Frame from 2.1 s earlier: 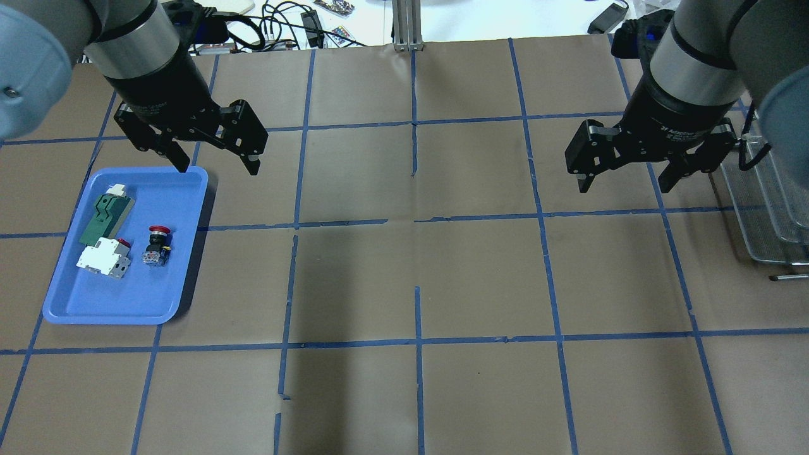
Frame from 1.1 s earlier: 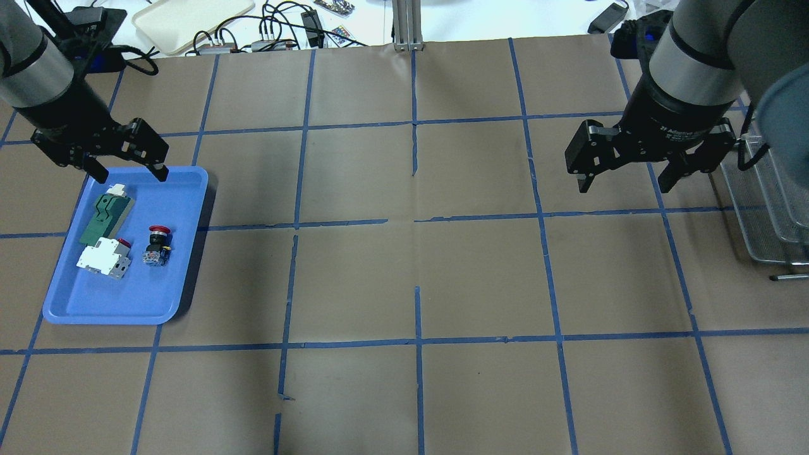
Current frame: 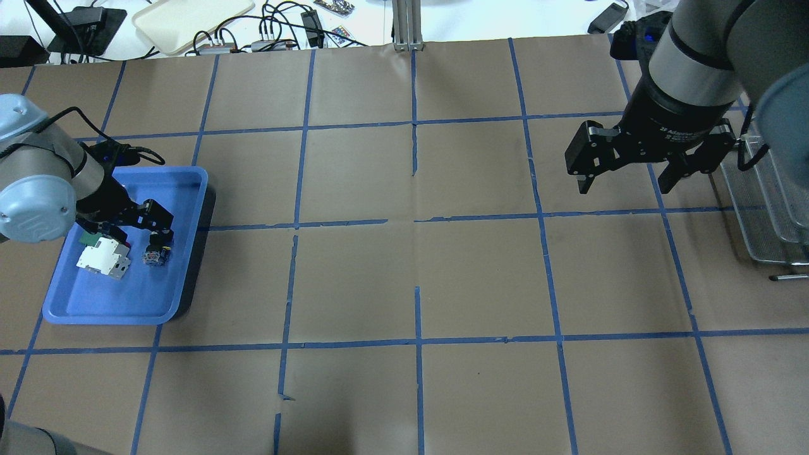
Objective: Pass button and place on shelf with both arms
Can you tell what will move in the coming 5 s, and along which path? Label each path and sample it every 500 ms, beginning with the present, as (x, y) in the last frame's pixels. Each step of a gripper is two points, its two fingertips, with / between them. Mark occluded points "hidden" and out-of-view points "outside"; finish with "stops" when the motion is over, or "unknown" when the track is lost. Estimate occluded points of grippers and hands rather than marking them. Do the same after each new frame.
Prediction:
red-capped push button: (157, 245) (157, 245) (157, 245) (157, 245) (153, 240) (145, 226) (172, 203) (234, 178) (335, 168) (436, 158) (478, 149)
robot's left gripper: (126, 239)/(169, 236) (130, 254)/(171, 251) (134, 265)/(175, 262) (138, 266)/(173, 263) (145, 263)/(161, 263) (129, 246)/(144, 251) (152, 213)/(161, 226) (236, 172)/(238, 189) (344, 156)/(345, 175) (420, 159)/(421, 180) (457, 155)/(459, 177)
robot's right gripper: (586, 187)/(661, 187) (586, 188)/(661, 188) (587, 188)/(661, 188) (587, 189)/(661, 189) (587, 189)/(661, 189) (586, 187)/(661, 188) (578, 175)/(649, 189) (575, 143)/(636, 177) (547, 107)/(589, 162) (537, 80)/(560, 143) (533, 83)/(551, 145)

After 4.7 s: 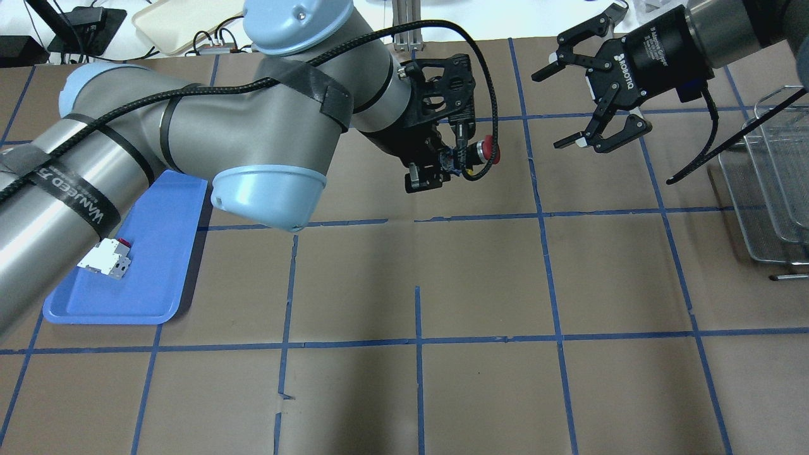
red-capped push button: (470, 154) (482, 147) (494, 139) (497, 138) (497, 138) (497, 135) (497, 135) (497, 135) (498, 135) (504, 134) (530, 131)
robot's left gripper: (439, 157)/(440, 179) (462, 153)/(464, 176) (468, 145)/(472, 168) (469, 145)/(473, 167) (469, 145)/(474, 167) (469, 143)/(474, 165) (469, 143)/(473, 165) (469, 142)/(474, 165) (469, 144)/(473, 166) (469, 144)/(473, 166) (462, 128)/(473, 176)
robot's right gripper: (538, 80)/(558, 142) (532, 86)/(549, 149) (527, 96)/(544, 160) (525, 87)/(542, 152) (505, 92)/(524, 155) (503, 96)/(521, 158) (501, 105)/(516, 158) (500, 108)/(514, 157) (498, 123)/(507, 153) stops

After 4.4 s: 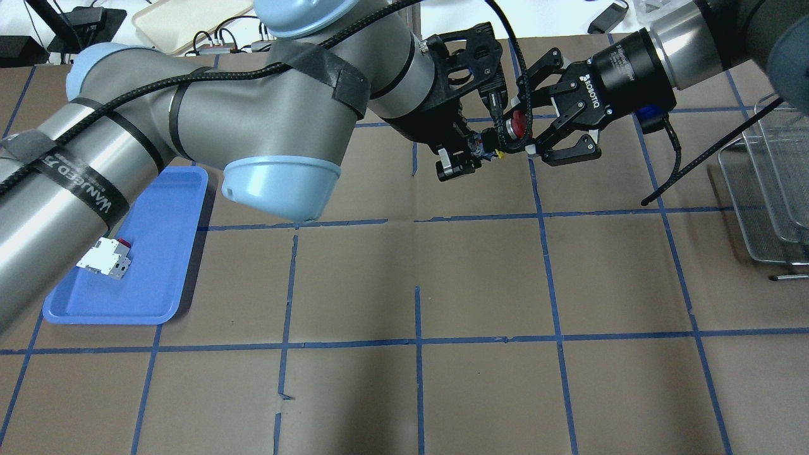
red-capped push button: (498, 135) (525, 132) (551, 128) (571, 125) hidden hidden hidden hidden hidden hidden hidden
robot's left gripper: (469, 144)/(473, 166) (465, 135)/(473, 173) (448, 120)/(462, 178) (365, 126)/(385, 178) (259, 120)/(293, 159) (197, 135)/(248, 162) (167, 169)/(232, 176) (164, 187)/(232, 186) (165, 190)/(233, 188) (166, 190)/(233, 188) (173, 183)/(240, 178)
robot's right gripper: (499, 127)/(506, 151) (499, 126)/(507, 150) (511, 119)/(518, 143) (589, 113)/(602, 135) (729, 131)/(754, 142) outside outside outside outside outside outside

